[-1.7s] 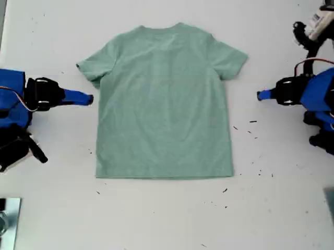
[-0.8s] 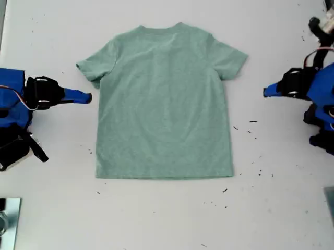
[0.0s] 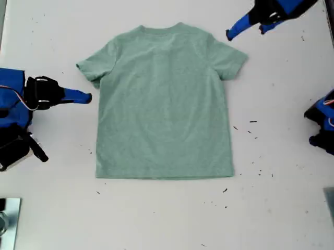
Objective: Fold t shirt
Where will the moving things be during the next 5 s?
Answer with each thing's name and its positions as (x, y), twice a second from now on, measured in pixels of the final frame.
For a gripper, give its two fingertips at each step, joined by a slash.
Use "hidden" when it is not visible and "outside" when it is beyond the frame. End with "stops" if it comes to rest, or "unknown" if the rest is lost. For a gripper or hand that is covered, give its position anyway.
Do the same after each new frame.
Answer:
robot's left gripper: (91, 102)/(91, 102) (91, 103)/(91, 103) (91, 103)/(91, 103) (91, 103)/(91, 103) (91, 103)/(91, 103) (91, 103)/(91, 103) (91, 103)/(91, 103) (89, 100)/(89, 99) (69, 44)/(69, 44) (67, 30)/(67, 30) (77, 42)/(93, 41)
robot's right gripper: (262, 26)/(237, 31) (257, 52)/(234, 55) (253, 52)/(233, 55) (244, 53)/(243, 53) (226, 36)/(225, 36) (176, 62)/(173, 63) (194, 32)/(180, 36) (269, 92)/(267, 92) (266, 91)/(265, 92) (268, 83)/(267, 83) (268, 82)/(266, 82)

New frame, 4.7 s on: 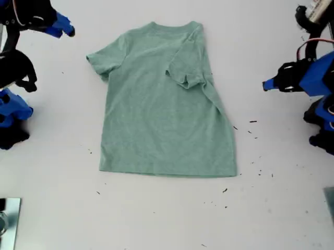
robot's left gripper: (67, 31)/(73, 30) (86, 55)/(102, 55) (96, 58)/(97, 58) (98, 36)/(99, 36) (158, 63)/(164, 65) (138, 41)/(143, 42) (90, 93)/(91, 93) stops
robot's right gripper: (268, 82)/(266, 82) (267, 82)/(266, 82) (268, 81)/(266, 81) (268, 81)/(266, 81) (268, 81)/(266, 81) (267, 81)/(266, 81) (268, 85)/(266, 85) (269, 88)/(268, 88) (237, 116)/(211, 125) (243, 124)/(217, 133) (238, 134)/(222, 139)

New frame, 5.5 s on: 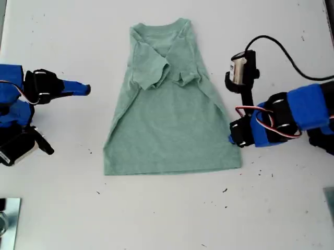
green t-shirt: (170, 108) (171, 108) (172, 108) (172, 108) (172, 108) (172, 108) (172, 108) (172, 108) (169, 109) (164, 110) (159, 108)
robot's left gripper: (90, 95)/(90, 95) (90, 95)/(90, 95) (90, 95)/(90, 94) (90, 95)/(90, 95) (90, 95)/(90, 95) (82, 120)/(82, 120) (114, 146)/(114, 146) (111, 148)/(131, 156) (119, 146)/(138, 151) (119, 147)/(119, 147) (115, 130)/(115, 130)
robot's right gripper: (237, 138)/(236, 138) (220, 131)/(219, 131) (187, 136)/(174, 141) (218, 114)/(206, 119) (265, 104)/(263, 105) (265, 104)/(264, 104) (264, 103)/(263, 103) (263, 102)/(262, 103) (263, 104)/(261, 105) stops

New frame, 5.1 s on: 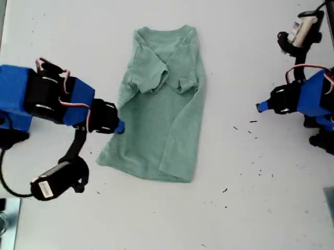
green t-shirt: (158, 108) (166, 108) (168, 108) (168, 108) (168, 108) (168, 108) (168, 108) (169, 110) (169, 118) (159, 101) (161, 81)
robot's left gripper: (123, 131)/(124, 131) (173, 152)/(184, 157) (142, 132)/(145, 134) (88, 119)/(88, 119) (89, 122)/(89, 122) (123, 167)/(138, 176) (130, 163)/(148, 173) (138, 163)/(146, 166) (149, 182)/(149, 182) (163, 133)/(164, 133) (146, 64)/(162, 64)
robot's right gripper: (261, 105)/(259, 105) (261, 106)/(259, 106) (260, 106)/(259, 106) (261, 106)/(260, 106) (258, 108)/(257, 108) (208, 138)/(189, 149) (205, 148)/(182, 161) (194, 162)/(185, 166) (191, 167)/(190, 168) (180, 109)/(178, 110) (186, 48)/(172, 53)

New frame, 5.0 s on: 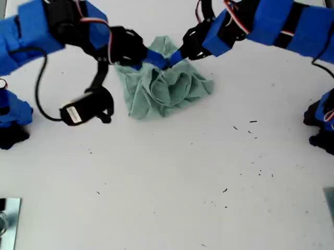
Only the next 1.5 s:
robot's left gripper: (146, 64)/(162, 64) (96, 49)/(102, 45) (90, 102)/(90, 102) (91, 103)/(91, 103)
robot's right gripper: (186, 48)/(172, 53) (245, 37)/(234, 37) (258, 101)/(256, 101) (259, 103)/(257, 103)

